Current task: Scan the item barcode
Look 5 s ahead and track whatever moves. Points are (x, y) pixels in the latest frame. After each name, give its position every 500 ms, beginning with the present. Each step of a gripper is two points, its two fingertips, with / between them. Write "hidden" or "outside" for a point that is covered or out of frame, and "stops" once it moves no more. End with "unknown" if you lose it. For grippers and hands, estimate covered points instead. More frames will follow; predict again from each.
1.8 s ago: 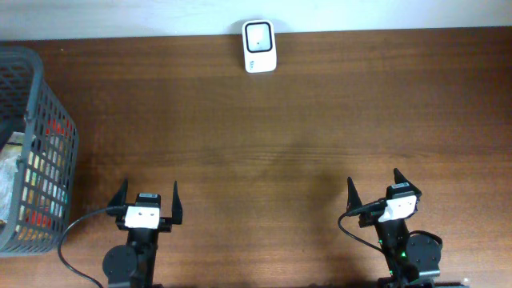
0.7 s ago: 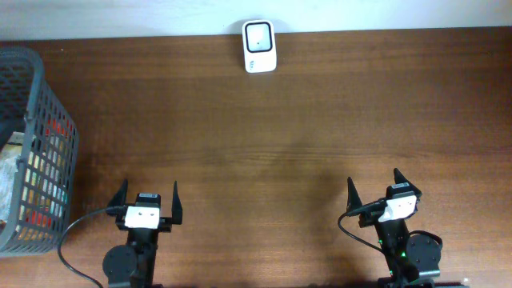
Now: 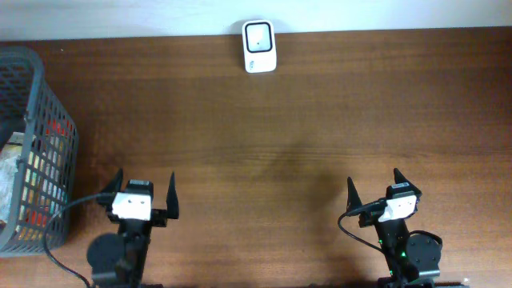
pale yellow snack bag: (13, 179) (13, 179) (13, 179) (13, 179) (60, 158) (138, 123) (189, 118) (223, 133) (243, 142) stops
white tube with gold cap: (8, 152) (8, 152) (8, 152) (8, 152) (8, 152) (8, 152) (8, 152) (8, 152) (8, 152) (8, 152) (13, 140)
robot's left gripper: (121, 170)/(169, 174) (135, 98)/(178, 106) outside outside/(13, 154) (9, 176)/(9, 176) (30, 77)/(30, 77) (242, 140)/(242, 140) (137, 37)/(184, 40) outside outside/(14, 152) outside

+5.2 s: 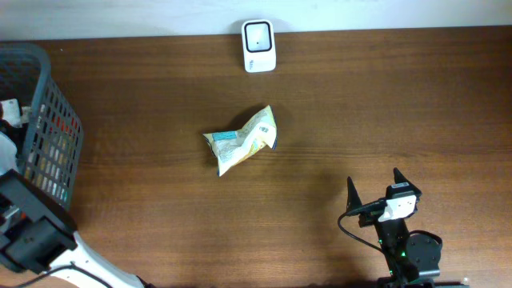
pale yellow snack bag: (243, 142) (243, 142) (261, 145) (269, 148) stops
white tube with gold cap: (16, 134) (86, 67) (228, 142) (237, 146) stops
orange spaghetti packet: (47, 170) hidden (47, 172) (47, 172) (47, 172) (47, 172) (66, 170) (162, 159) (205, 158) stops
robot's left gripper: (23, 141)/(23, 141) (80, 67)/(80, 67) (227, 138)/(227, 138) (202, 101)/(236, 101) outside (29, 154)/(62, 146) (18, 136)/(22, 134) (150, 89)/(155, 88) (149, 70)/(186, 65) outside/(23, 174) (38, 200)/(56, 184)

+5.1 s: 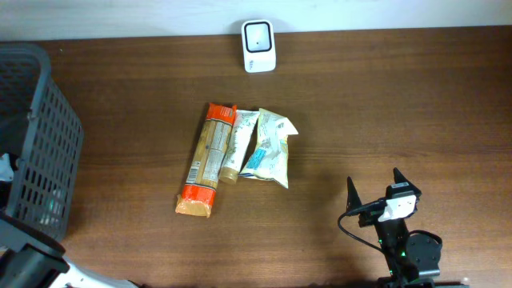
small teal tissue pack: (53, 205) (54, 210) hidden (228, 115) (268, 134) (308, 153) (308, 153) (308, 153) (307, 154) (311, 149) (313, 151)
robot's left gripper: (40, 199)/(54, 186) (51, 197)/(51, 197) outside (266, 105)/(266, 105) (296, 135)/(330, 144) (56, 84)/(107, 81) (58, 84)/(109, 83) stops
robot's right gripper: (351, 177)/(392, 169) (351, 177)/(392, 169) (351, 177)/(392, 169) (351, 177)/(392, 169) (351, 177)/(392, 169) (351, 177)/(392, 169) (351, 177)/(392, 169) (339, 158)/(378, 146) (312, 150)/(328, 159) (314, 147)/(314, 147) (312, 161)/(322, 155)

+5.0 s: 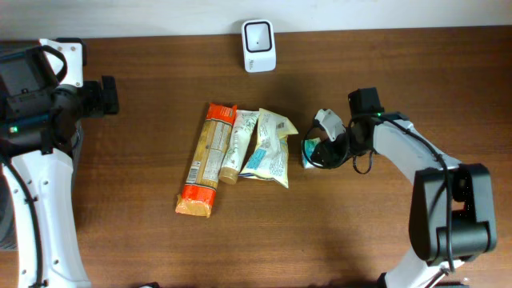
pale yellow snack bag: (269, 148) (269, 148) (269, 148) (269, 148) (269, 148) (269, 148) (269, 148) (269, 148) (276, 153) (285, 150) (288, 137)
small teal tissue pack: (313, 153) (320, 130) (328, 108) (287, 59) (255, 26) hidden (347, 124) (364, 158) stops
robot's right gripper: (313, 159)/(323, 152) (321, 132)/(321, 132) (329, 116)/(329, 116) (284, 49)/(284, 49) (261, 30)/(262, 30) (266, 45)/(266, 44) (366, 158)/(367, 158) (324, 142)/(337, 146) (264, 168)/(274, 168) (302, 136)/(302, 135) (328, 123)/(354, 136)

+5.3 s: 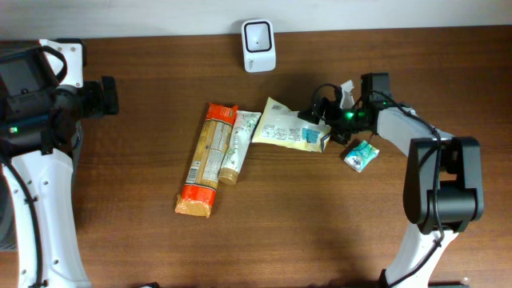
pale yellow snack bag: (290, 128) (276, 123) (276, 121) (276, 102) (277, 60) (293, 53) (333, 99) (374, 144) (377, 143) stops
robot's right gripper: (299, 116)/(318, 131) (303, 125)/(304, 125) (296, 120)/(296, 119) (307, 83)/(307, 83) (273, 24)/(273, 23) (269, 24)/(269, 24) (280, 24)/(280, 23) (394, 144)/(396, 144) (395, 85)/(426, 99) (233, 133)/(255, 132) (233, 145)/(237, 145)

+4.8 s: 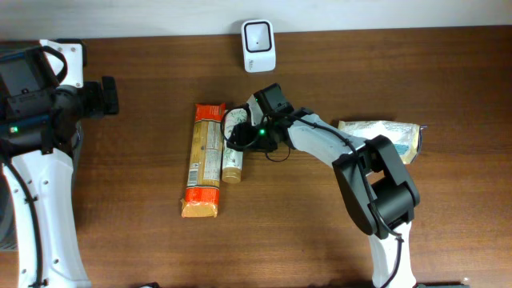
white tube with gold cap: (234, 145) (239, 143) (272, 144) (260, 152) (258, 150) (270, 132) (263, 141) (258, 142) (260, 140) (265, 144) (266, 149)
robot's right gripper: (229, 146)/(246, 147) (242, 147)/(243, 147) (265, 150)/(266, 148) (241, 143)/(270, 126) (254, 168)/(273, 159) (272, 141)/(279, 135) (263, 135)/(283, 124) (258, 138)/(258, 138) (268, 155)/(261, 122) (232, 127)/(257, 127) (232, 148)/(258, 143)

